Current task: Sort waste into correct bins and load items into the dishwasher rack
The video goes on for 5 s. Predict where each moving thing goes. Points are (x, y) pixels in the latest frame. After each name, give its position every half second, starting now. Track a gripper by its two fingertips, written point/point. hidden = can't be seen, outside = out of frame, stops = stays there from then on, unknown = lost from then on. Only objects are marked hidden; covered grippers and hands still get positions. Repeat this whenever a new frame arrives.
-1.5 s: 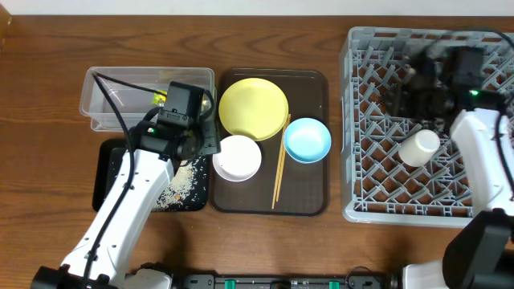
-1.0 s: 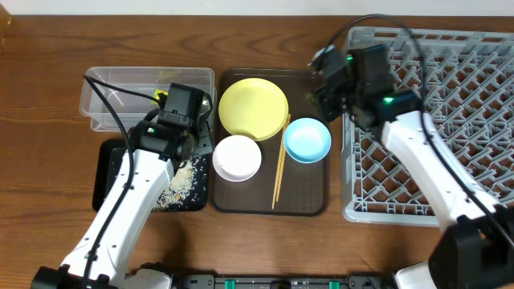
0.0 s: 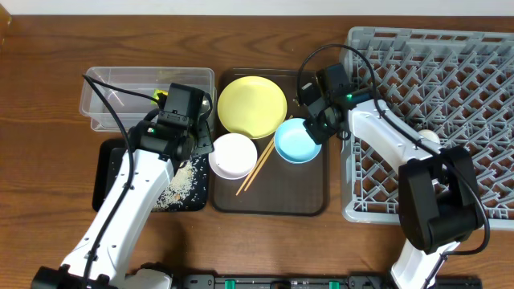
light blue bowl: (297, 140) (323, 102) (348, 63) (393, 29) (392, 45) (381, 64) (370, 82) stops
pale pink bowl: (233, 156) (233, 156) (233, 156) (233, 156) (233, 156) (233, 156) (233, 156) (233, 156) (233, 156) (243, 149) (268, 121)
left gripper: (163, 133)/(206, 144) (163, 133)/(206, 144) (163, 133)/(206, 144) (163, 133)/(206, 144) (163, 133)/(206, 144) (163, 133)/(206, 144) (163, 133)/(206, 144) (146, 151)/(185, 144) (132, 165)/(169, 144) stops
right gripper: (310, 132)/(317, 128) (334, 100)/(341, 96) (357, 67)/(365, 64) (396, 37)/(404, 37) (390, 51)/(398, 51) (375, 71)/(383, 71) (356, 87)/(390, 87) (303, 121)/(333, 111) (255, 150)/(281, 135) (259, 146)/(267, 142) (283, 119)/(291, 116)

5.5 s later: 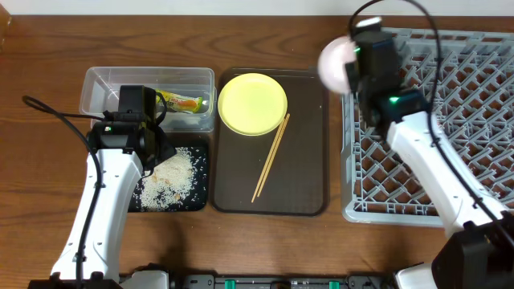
pale pink bowl: (340, 64) (414, 33) (442, 29) (437, 42) (431, 53) (416, 67) (406, 76) stops
right gripper: (350, 69)/(358, 67) (420, 40)/(428, 40) (442, 38)/(450, 39) (432, 50)/(440, 52) (423, 61)/(431, 63) (405, 77)/(430, 80) (373, 97)/(406, 101) (320, 124)/(348, 127) (268, 150)/(289, 154) (269, 151)/(287, 155) (269, 152)/(285, 155)

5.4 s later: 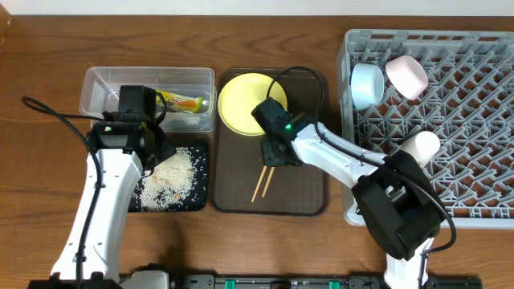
wooden chopstick: (276, 156) (286, 157) (310, 135) (346, 137) (363, 146) (357, 157) hidden hidden hidden hidden hidden
wooden chopstick: (268, 160) (252, 172) (250, 177) (250, 177) (250, 177) (250, 177) (250, 177) (250, 177) (252, 177) (259, 173) (305, 123)
right gripper: (269, 153)/(283, 156) (282, 154)/(288, 154) (307, 134)/(313, 134) (342, 136)/(348, 136) (359, 140)/(366, 140) (341, 136)/(353, 135) (304, 137)/(323, 131) (261, 169)/(275, 159) (247, 177)/(254, 171) (255, 173)/(259, 168) (307, 135)/(313, 131)

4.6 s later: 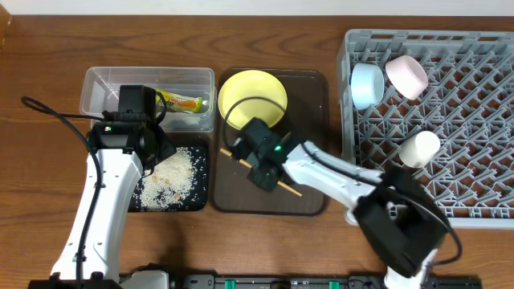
yellow plate: (252, 101) (252, 101) (252, 101) (252, 101) (252, 101) (252, 101) (252, 101) (255, 102) (262, 125) (289, 119) (356, 113)
wooden chopstick: (261, 172) (316, 111) (364, 135) hidden hidden hidden hidden hidden hidden hidden hidden
right gripper: (256, 173)/(261, 168) (320, 125)/(326, 122) (360, 135)/(366, 135) (354, 141)/(365, 141) (348, 147)/(363, 147) (331, 112)/(352, 109) (281, 111)/(305, 104) (281, 115)/(290, 115) (288, 125)/(296, 125) (315, 118)/(322, 118) (374, 116)/(381, 116)

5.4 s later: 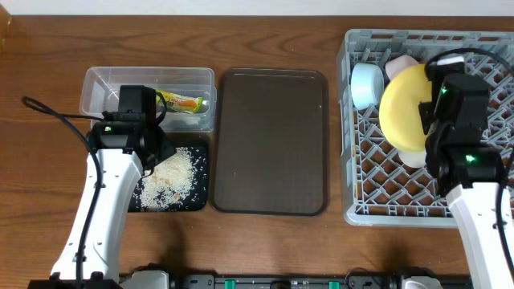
yellow plate: (410, 108) (400, 126) (397, 132) stops
left gripper: (132, 165)/(169, 144) (132, 165)/(169, 144) (133, 163)/(171, 143) (140, 160)/(181, 144) (144, 179)/(187, 169) (144, 189)/(188, 181) stops
right gripper: (421, 114)/(428, 115) (399, 119)/(407, 121) (382, 118)/(409, 121) (361, 130)/(401, 132) (350, 151)/(394, 152) (348, 160)/(394, 160) (350, 162)/(397, 161) (352, 161)/(398, 161) (353, 161)/(399, 161) (363, 159)/(410, 160) (386, 154)/(434, 158)

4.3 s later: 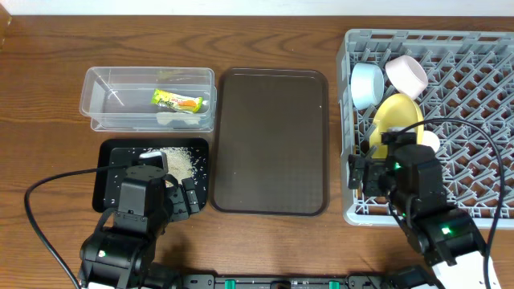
left gripper: (144, 190)/(187, 181) (144, 190)/(187, 181) (144, 190)/(187, 181) (144, 190)/(187, 181) (144, 190)/(187, 181) (144, 190)/(187, 181) (140, 186)/(185, 178) (134, 176)/(181, 169) (131, 163)/(180, 159) (135, 163)/(184, 160) (140, 163)/(187, 161)
right gripper: (353, 161)/(400, 161) (377, 156)/(425, 159) (388, 155)/(438, 157) (387, 158)/(438, 158) (378, 163)/(427, 162) stops

